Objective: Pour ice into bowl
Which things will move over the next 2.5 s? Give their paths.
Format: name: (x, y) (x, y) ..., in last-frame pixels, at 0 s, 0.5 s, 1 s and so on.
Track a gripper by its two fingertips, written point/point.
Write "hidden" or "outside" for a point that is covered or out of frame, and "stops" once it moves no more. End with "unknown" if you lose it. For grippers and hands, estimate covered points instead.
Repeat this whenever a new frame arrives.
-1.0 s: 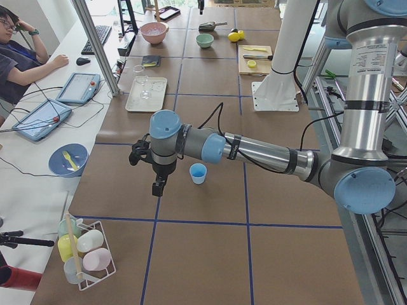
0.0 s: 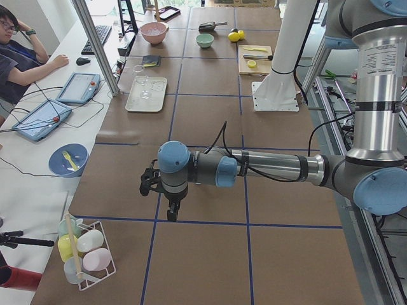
robot's left gripper: (174, 216)/(179, 194) (179, 222)/(183, 199) (178, 221)/(183, 199) (178, 222)/(183, 199) (177, 225)/(182, 202) (177, 225)/(182, 202)

